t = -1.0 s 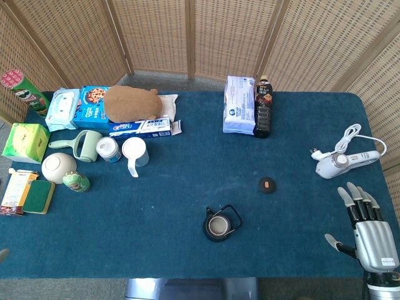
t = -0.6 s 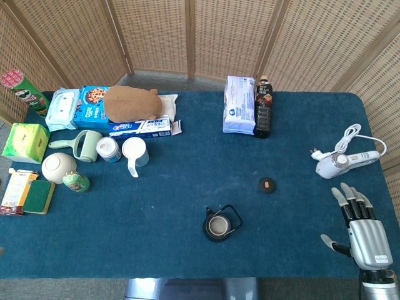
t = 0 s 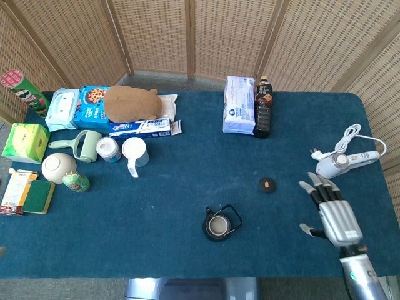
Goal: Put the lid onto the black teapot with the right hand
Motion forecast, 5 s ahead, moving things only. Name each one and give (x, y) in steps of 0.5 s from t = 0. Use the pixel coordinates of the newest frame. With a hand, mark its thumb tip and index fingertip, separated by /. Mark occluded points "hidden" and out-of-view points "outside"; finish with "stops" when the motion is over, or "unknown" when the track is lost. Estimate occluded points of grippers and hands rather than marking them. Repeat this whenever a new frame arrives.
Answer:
black teapot lid with brown knob: (267, 185) (267, 185) (267, 185) (267, 185) (267, 185) (267, 185) (267, 185) (267, 185) (266, 184) (264, 184) (254, 193)
right robot hand: (301, 226)/(300, 182) (265, 208)/(256, 173) (257, 197)/(249, 168) (264, 197)/(257, 169) (267, 196)/(262, 171) (268, 196)/(263, 172) (268, 196)/(263, 173) (267, 195)/(264, 174) (266, 194)/(263, 175) (265, 194)/(261, 174) (256, 205)/(249, 183)
left robot hand: (5, 248)/(0, 199) (8, 246)/(0, 196) (8, 240)/(0, 191) (14, 241)/(7, 191) (17, 242)/(11, 191) stops

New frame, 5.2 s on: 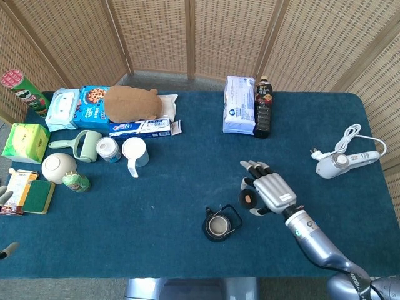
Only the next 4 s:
black teapot lid with brown knob: (248, 199) (225, 212) (215, 219) (219, 223) stops
right robot hand: (251, 211)/(242, 188) (230, 223)/(218, 202) (219, 229)/(208, 210) (224, 232)/(212, 213) (225, 236)/(212, 217) (225, 235)/(213, 216) (226, 235)/(212, 215) (228, 230)/(211, 206) (253, 204)/(240, 174)

